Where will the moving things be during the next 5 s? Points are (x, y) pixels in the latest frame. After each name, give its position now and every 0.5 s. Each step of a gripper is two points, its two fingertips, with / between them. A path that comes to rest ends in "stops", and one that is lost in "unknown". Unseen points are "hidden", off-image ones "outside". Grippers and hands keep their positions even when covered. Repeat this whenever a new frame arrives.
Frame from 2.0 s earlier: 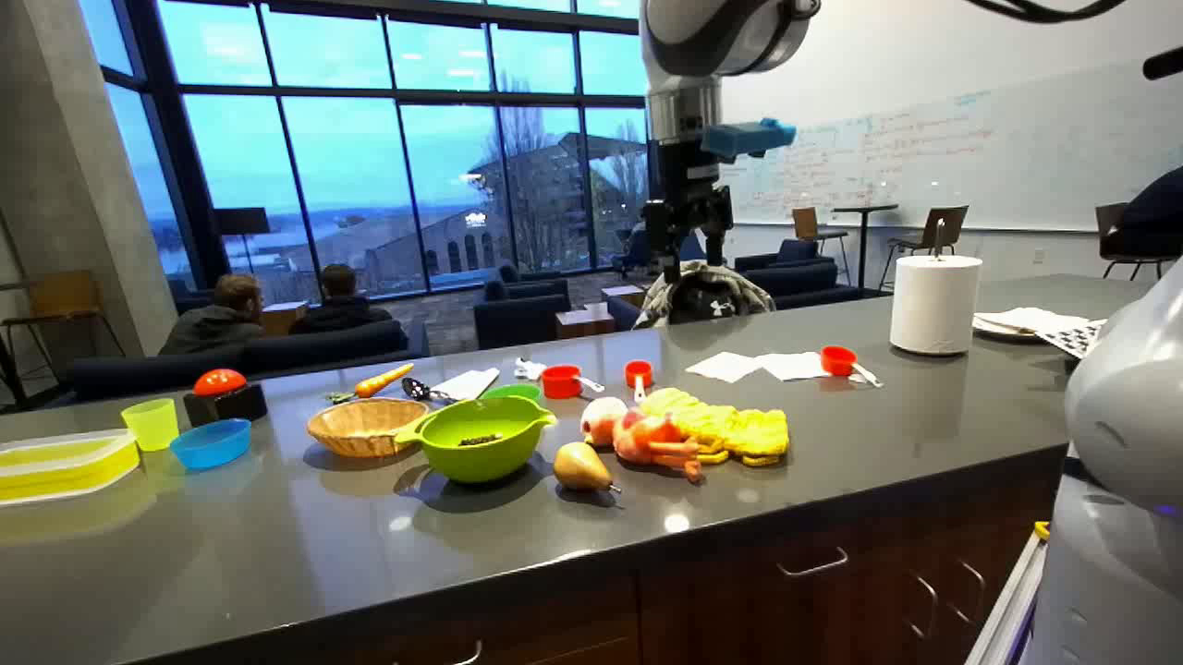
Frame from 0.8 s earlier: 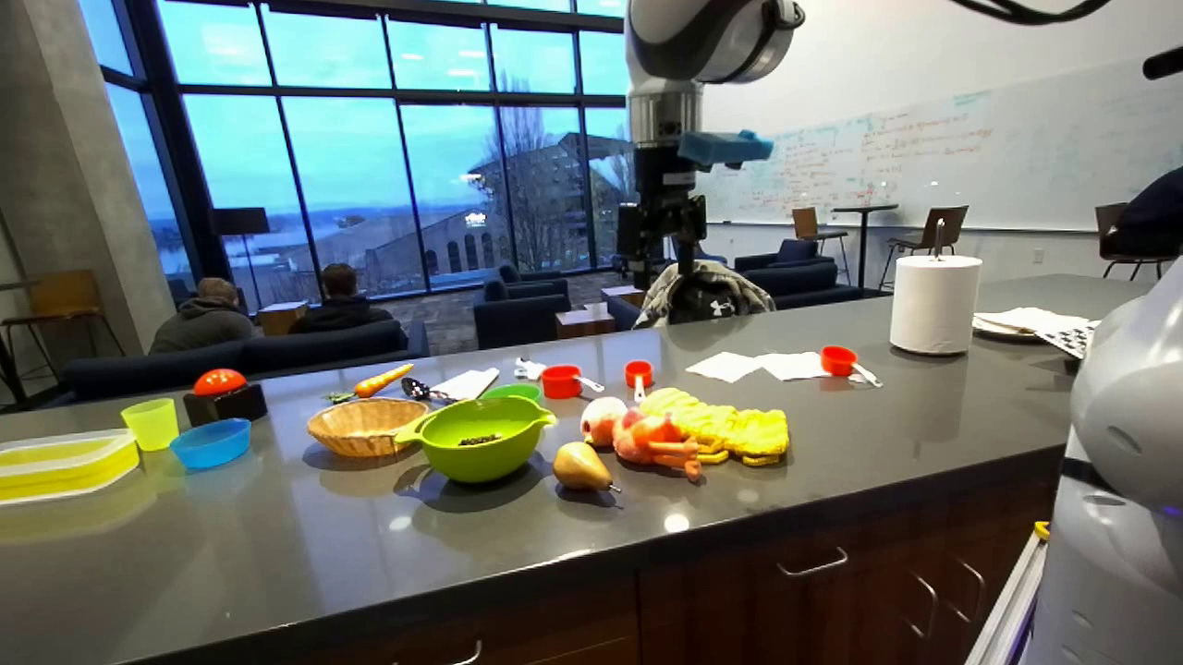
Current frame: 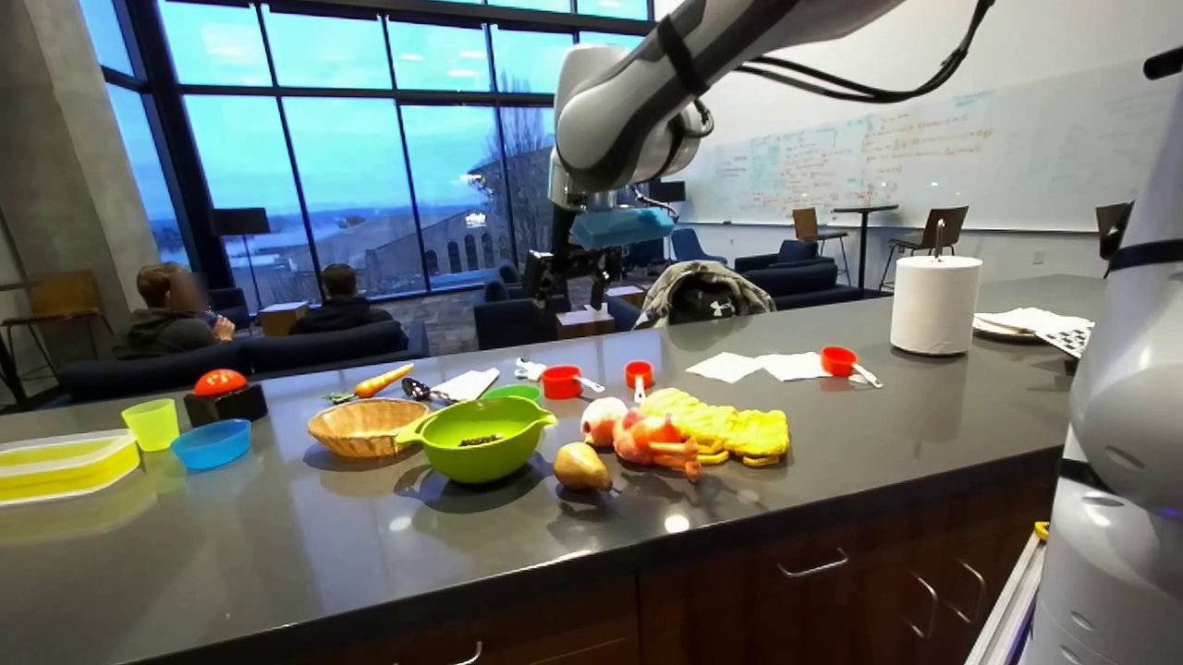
gripper: (592, 309)/(545, 320) (610, 301)/(564, 312) (636, 287)/(594, 298) (643, 294)/(600, 306) (642, 300)/(599, 311) (655, 317)/(614, 329) (656, 325)/(615, 337) (658, 329)/(618, 341) (643, 309)/(600, 322) (634, 310)/(591, 322) (641, 315)/(599, 328)

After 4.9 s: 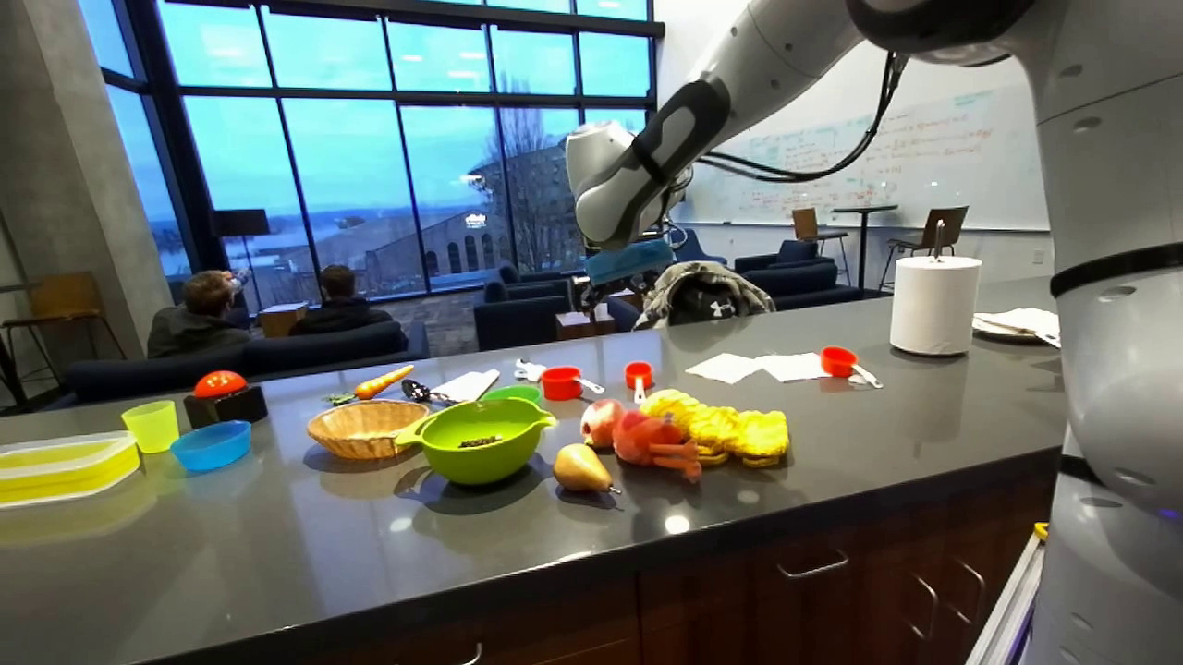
gripper: (637, 311)/(595, 324) (638, 335)/(597, 349) (635, 349)/(595, 364) (639, 351)/(599, 365) (657, 353)/(618, 366) (647, 374)/(607, 385) (650, 373)/(611, 382) (649, 373)/(612, 382) (651, 374)/(614, 383) (655, 376)/(619, 385) (652, 378)/(625, 385)

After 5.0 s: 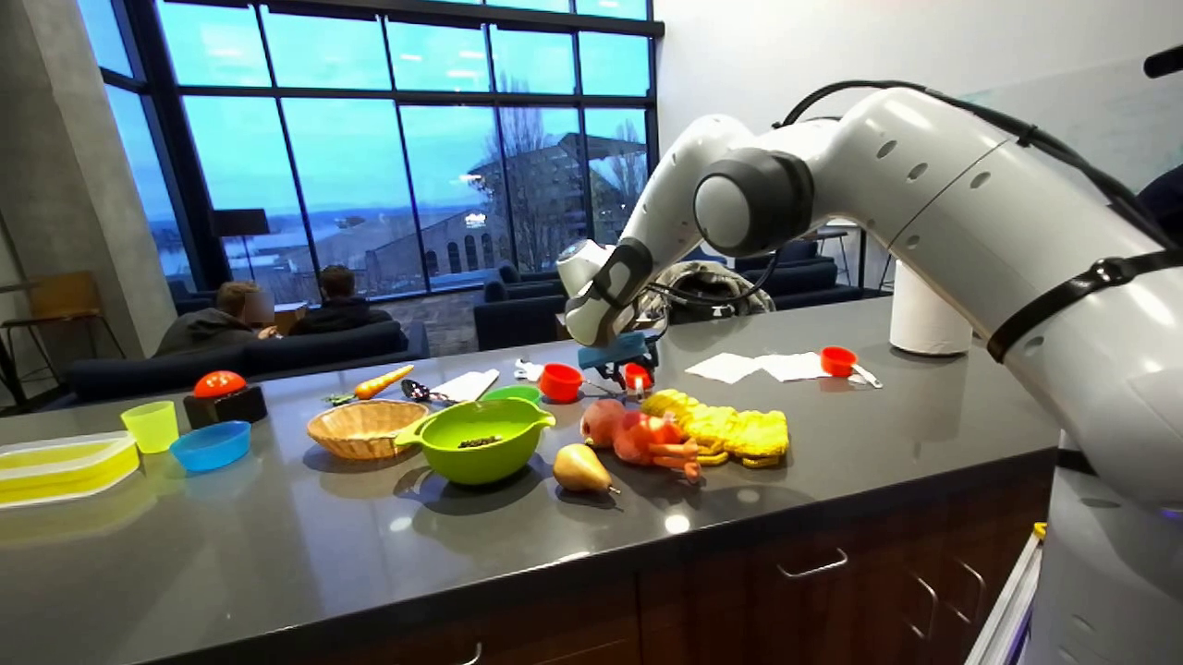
small red measuring cup: (638, 379) (636, 379) (636, 378) (636, 374) (634, 361) (619, 356) (605, 351) (595, 341) (604, 355) (612, 376) (616, 389)
gripper: (652, 378)/(625, 385) (640, 382)/(633, 384) (637, 382)/(630, 384) (640, 376)/(634, 377) (639, 368)/(632, 369) (625, 369)/(618, 371) (611, 355)/(606, 357) (605, 339)/(599, 342) (615, 347)/(609, 350) (625, 375)/(619, 378) (627, 384)/(620, 389)

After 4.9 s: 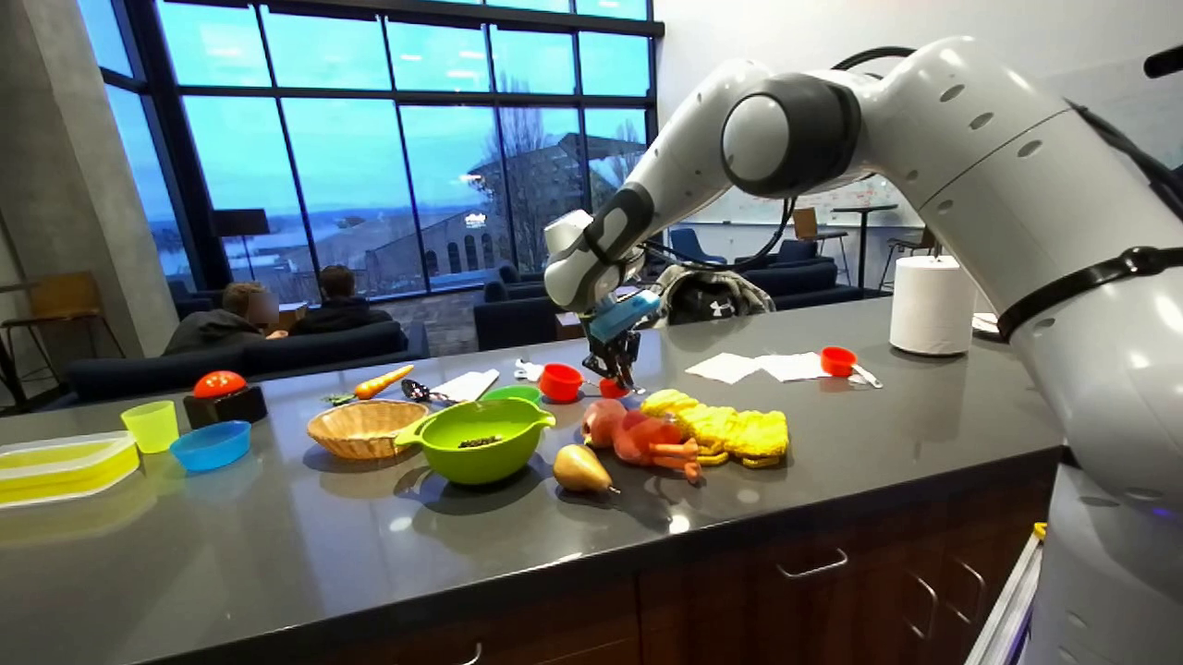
gripper: (628, 383)/(623, 387) (630, 382)/(616, 392) (650, 380)/(619, 401) (635, 379)/(596, 397) (623, 380)/(583, 393) stops

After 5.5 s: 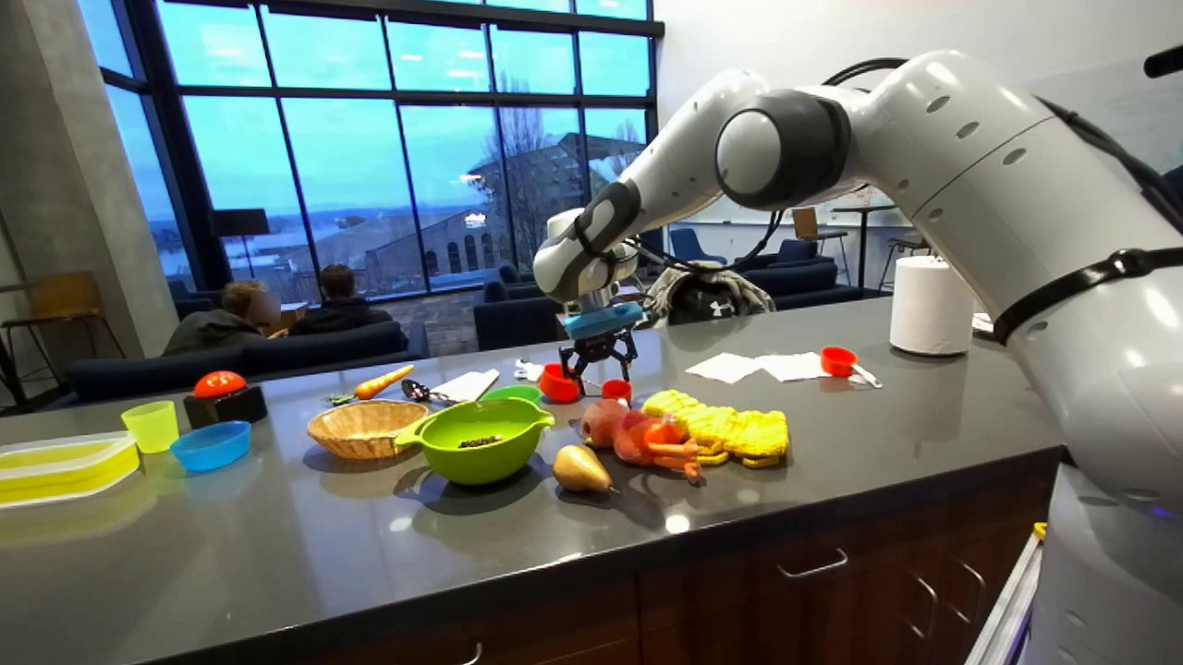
small red measuring cup: (616, 395) (616, 395) (616, 395) (613, 394) (609, 393) (605, 392) (601, 389) (593, 384) (582, 375) (578, 365) (568, 360)
gripper: (625, 380)/(584, 392) (626, 382)/(586, 395) (633, 396)/(592, 408) (638, 403)/(596, 414) (638, 408)/(598, 419) (617, 417)/(599, 421) (604, 418)/(602, 418) (605, 414)/(603, 415) (588, 404)/(586, 405) (595, 393)/(593, 394) (595, 390)/(593, 391)

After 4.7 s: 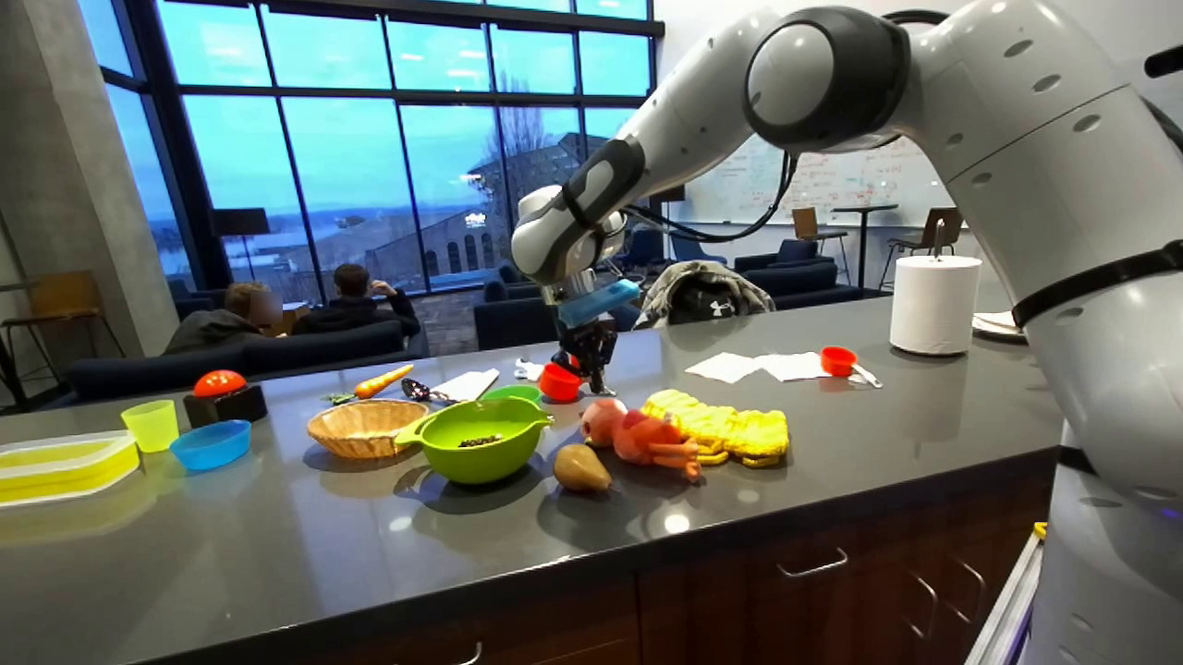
small red measuring cup: (580, 360) (557, 360) (542, 348) (536, 352) (509, 360) (497, 375) (487, 386) (479, 394) stops
gripper: (599, 390)/(596, 391) (583, 389)/(581, 390) (561, 363)/(559, 364) (558, 366)/(556, 367) (536, 372)/(534, 373) (525, 383)/(524, 385) (524, 394)/(523, 395) stops

